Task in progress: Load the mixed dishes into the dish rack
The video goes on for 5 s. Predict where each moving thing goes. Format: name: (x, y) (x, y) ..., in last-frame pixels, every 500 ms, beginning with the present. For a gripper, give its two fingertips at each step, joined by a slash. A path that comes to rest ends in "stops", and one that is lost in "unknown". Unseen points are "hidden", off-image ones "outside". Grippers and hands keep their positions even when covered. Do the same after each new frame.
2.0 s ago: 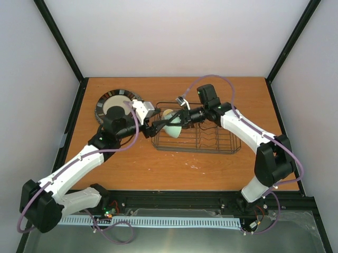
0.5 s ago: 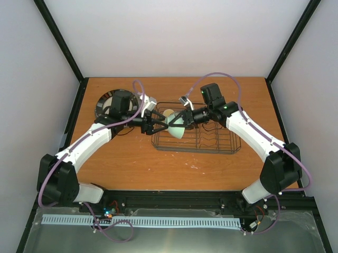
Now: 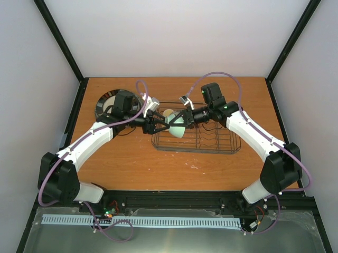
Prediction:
green bowl: (176, 125) (175, 125) (174, 125) (173, 124) (175, 130) (180, 136) (178, 142) (178, 143) (181, 140) (183, 138) (183, 138)
robot's left gripper: (167, 120)/(170, 127) (167, 121)/(169, 127) (164, 120)/(168, 127) (162, 119)/(167, 126) (163, 123)/(169, 129) (173, 131)/(178, 139) (176, 134)/(181, 143) (175, 133)/(180, 143) (178, 130)/(184, 139) (179, 126)/(188, 142) (119, 80)/(137, 87)
robot's right gripper: (169, 124)/(170, 125) (169, 125)/(170, 126) (168, 125)/(170, 126) (171, 127)/(173, 128) (186, 124)/(191, 125) (203, 115)/(209, 116) (204, 116)/(210, 116) (203, 117)/(210, 117) (203, 119)/(209, 119) (203, 119)/(210, 119) (208, 113)/(215, 113)

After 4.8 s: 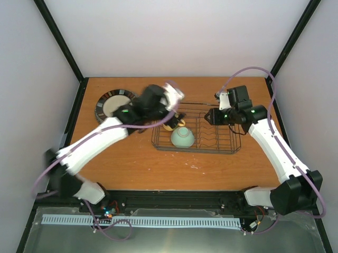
cream plate with dark striped rim: (117, 106) (117, 106) (117, 106) (117, 106) (117, 106) (117, 106) (117, 106) (116, 105) (119, 105) (121, 99) (124, 93)
robot's left gripper: (168, 99)/(184, 114) (93, 93)/(101, 91) (92, 104)/(97, 100) (92, 114)/(98, 109) (94, 111)/(98, 106) (98, 112)/(101, 109) (101, 108)/(102, 107) (98, 104)/(98, 104) (100, 103)/(100, 103) (101, 96)/(101, 96) (104, 87)/(104, 87)
robot's right gripper: (205, 118)/(212, 118) (208, 111)/(215, 111) (209, 113)/(216, 112) (208, 113)/(215, 113) (207, 112)/(214, 112) (207, 111)/(213, 111) (206, 111)/(213, 111) (206, 111)/(212, 111) (203, 111)/(209, 111) (192, 109)/(197, 109) (172, 109)/(177, 109)

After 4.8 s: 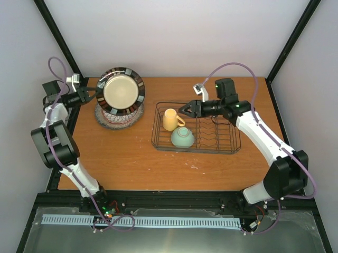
cream plate with dark striped rim: (120, 92) (130, 96) (134, 100) (137, 103) (148, 99) (170, 94) (197, 93) (208, 103) (208, 108) (207, 111) (206, 111)
robot's left gripper: (101, 90)/(101, 89) (110, 91)/(110, 91) (111, 94)/(111, 94) (115, 96)/(115, 96) (116, 95)/(118, 96) (115, 95)/(117, 94) (116, 97)/(118, 97) (117, 99)/(118, 99) (118, 103)/(119, 103) stops
robot's right gripper: (179, 111)/(184, 111) (166, 104)/(172, 104) (152, 104)/(157, 103) (148, 103)/(149, 103) (154, 105)/(155, 104) (183, 90)/(185, 89) (216, 83)/(218, 81) (223, 103)/(225, 101) (223, 112)/(224, 110) (220, 108)/(222, 106) (218, 108)/(219, 106)

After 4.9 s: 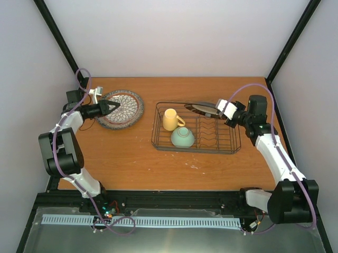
cream plate with dark striped rim: (205, 110) (207, 113) (206, 114) (208, 115) (209, 114) (209, 113) (209, 114) (209, 117) stops
robot's left gripper: (118, 105)/(119, 105) (118, 106)/(120, 105) (118, 106)/(120, 105) (118, 105)/(119, 104) (118, 104)/(119, 103) (117, 104)/(119, 103) (109, 104)/(111, 102) (109, 110)/(111, 108) (105, 112)/(108, 109) stops
robot's right gripper: (218, 108)/(219, 106) (218, 111)/(219, 109) (216, 111)/(217, 109) (215, 110)/(218, 102) (211, 108)/(222, 90) (208, 103)/(222, 88) (208, 101)/(223, 86) (211, 92)/(230, 76) (213, 99)/(233, 83) (216, 113)/(234, 100) (215, 129)/(227, 122)

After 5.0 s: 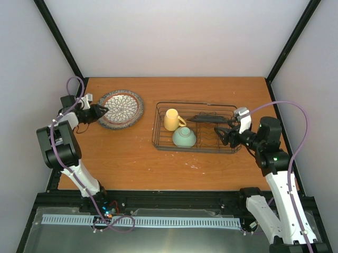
cream plate with dark striped rim: (209, 119) (209, 119) (209, 119) (209, 119) (209, 118) (208, 115) (209, 111) stops
robot's right gripper: (215, 128)/(227, 121) (211, 126)/(226, 123) (211, 122)/(213, 123) (211, 134)/(212, 134) (212, 129)/(213, 129) (214, 117)/(216, 117) (212, 110)/(214, 110) (206, 107)/(210, 109) (206, 110)/(211, 112) (209, 112)/(215, 111) (209, 112)/(215, 112)

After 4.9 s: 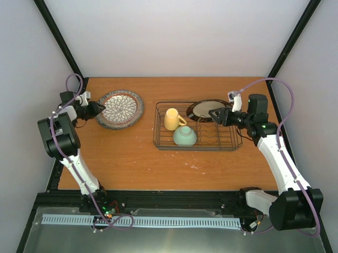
floral plate with orange rim: (119, 109) (118, 109) (118, 109) (117, 109) (114, 106) (122, 96) (136, 97) (146, 104) (151, 105) (157, 108) (187, 107)
robot's left gripper: (102, 110)/(104, 108) (98, 110)/(102, 107) (98, 114)/(102, 111) (102, 112)/(102, 111) (99, 109)/(99, 109) (96, 95)/(97, 94) (121, 95)/(122, 95) (128, 100)/(129, 100) (133, 100)/(134, 100) (136, 99)/(144, 101) (121, 94)/(137, 97)
robot's right gripper: (209, 112)/(215, 112) (208, 112)/(214, 112) (208, 112)/(214, 112) (208, 112)/(214, 112) (207, 111)/(213, 110) (199, 114)/(205, 111) (176, 118)/(180, 115) (163, 115)/(167, 111) (165, 110)/(166, 110) (170, 110)/(171, 110) (204, 102)/(205, 101)

